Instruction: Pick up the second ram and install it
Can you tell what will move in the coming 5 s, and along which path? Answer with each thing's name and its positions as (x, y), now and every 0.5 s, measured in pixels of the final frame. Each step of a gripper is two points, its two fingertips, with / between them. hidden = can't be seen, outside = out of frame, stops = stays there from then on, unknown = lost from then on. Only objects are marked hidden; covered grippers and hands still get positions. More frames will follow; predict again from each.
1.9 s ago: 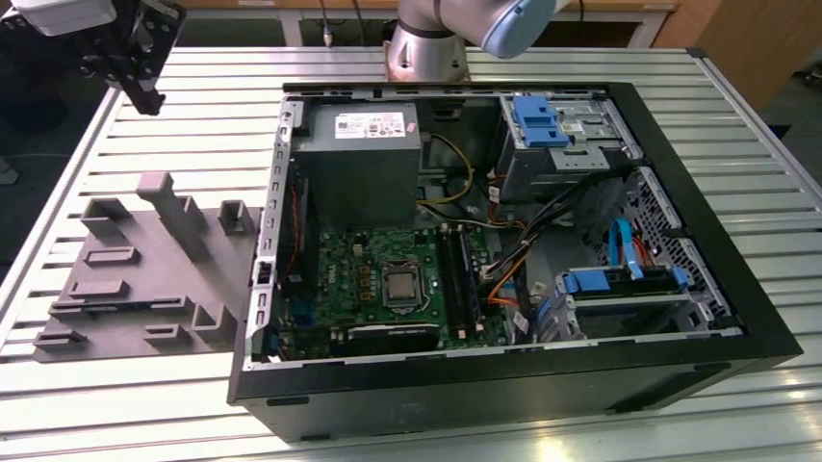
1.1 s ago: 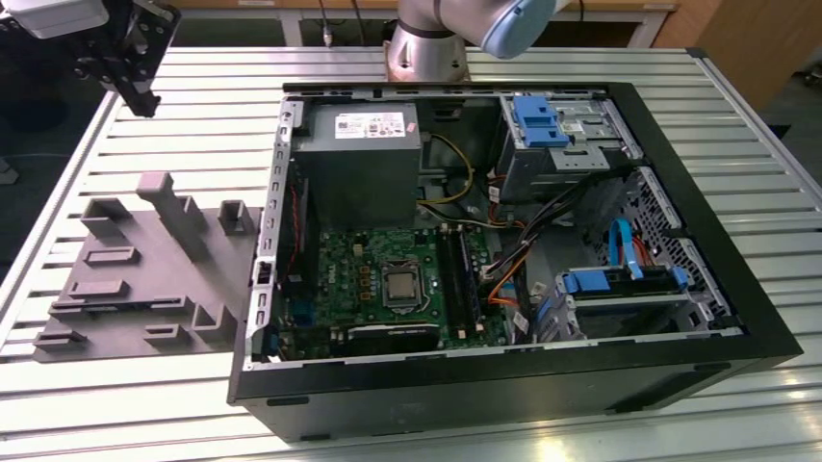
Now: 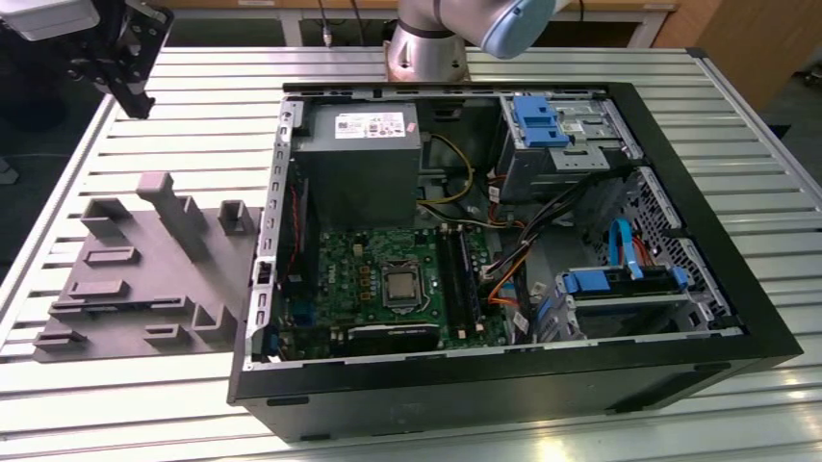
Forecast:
gripper: (143, 120)/(142, 120) (141, 120)/(140, 120) (139, 121)/(138, 121) (137, 122)/(136, 122) (134, 122)/(134, 122) (132, 123)/(131, 123) (130, 123)/(129, 123) (128, 124)/(127, 124) (125, 125)/(125, 125) stops

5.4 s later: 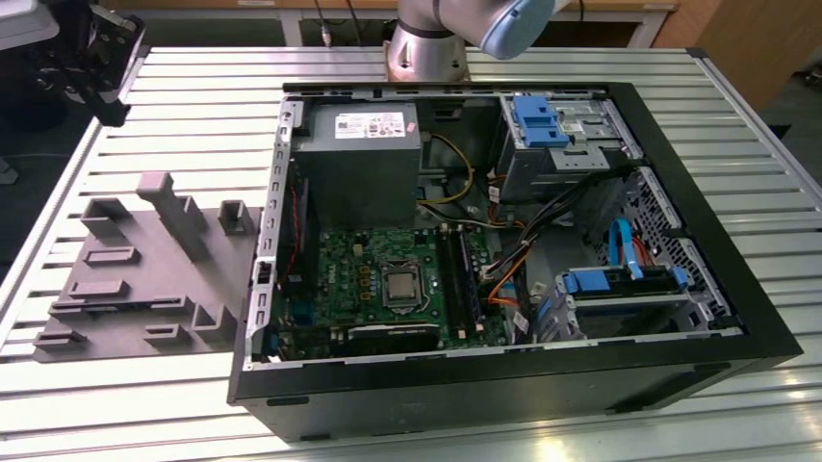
gripper: (118, 128)/(117, 128) (115, 130)/(115, 130) (113, 132)/(112, 132) (111, 134)/(110, 134) (108, 136)/(108, 136) (106, 138)/(105, 138) (104, 139)/(104, 139) (102, 141)/(102, 141) (100, 142)/(99, 142) stops

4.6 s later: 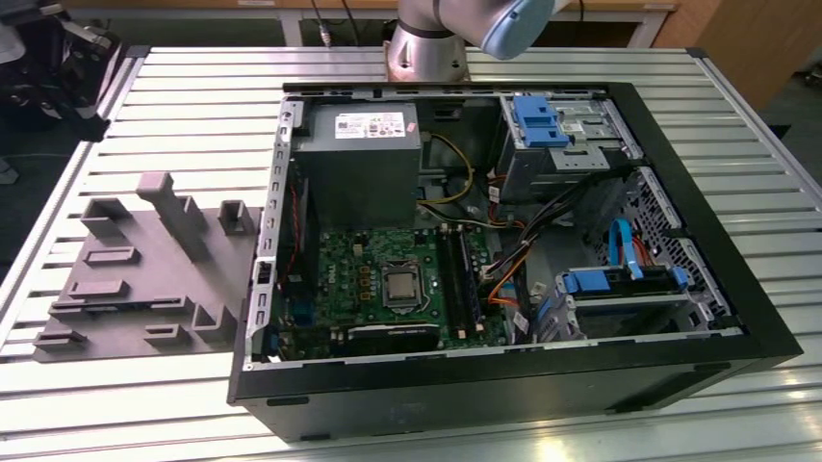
gripper: (97, 144)/(97, 144) (95, 145)/(94, 145) (93, 146)/(92, 146) (90, 148)/(90, 148) (88, 149)/(87, 149) (86, 152)/(85, 152) (84, 154)/(84, 154) (83, 156)/(82, 156) (80, 160)/(79, 160) (78, 162)/(77, 162) (76, 165)/(75, 165)

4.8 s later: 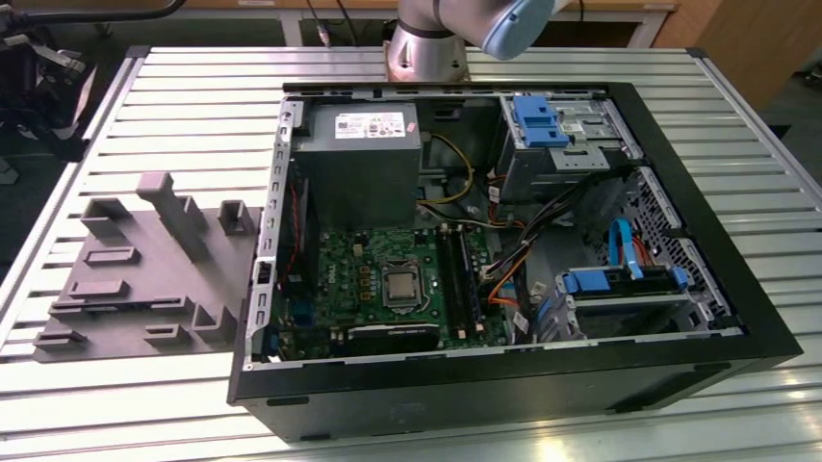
gripper: (76, 164)/(76, 164) (74, 166)/(74, 166) (72, 168)/(72, 168) (71, 170)/(70, 170) (69, 172)/(68, 172) (67, 174)/(66, 174) (65, 175)/(64, 175) (63, 177)/(62, 177) (61, 179)/(60, 179) stops

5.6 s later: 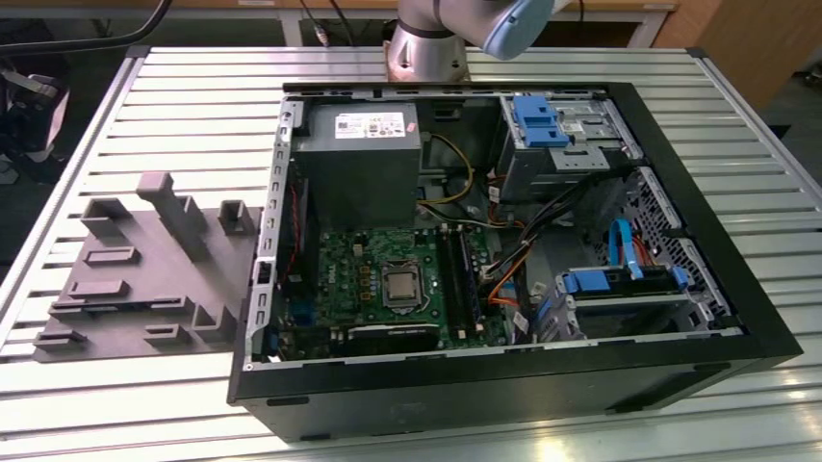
gripper: (54, 186)/(53, 186) (52, 187)/(51, 187) (50, 190)/(49, 190) (48, 192)/(48, 192) (47, 194)/(46, 194) (46, 197)/(45, 197) (45, 199)/(45, 199) (45, 201)/(44, 201) stops

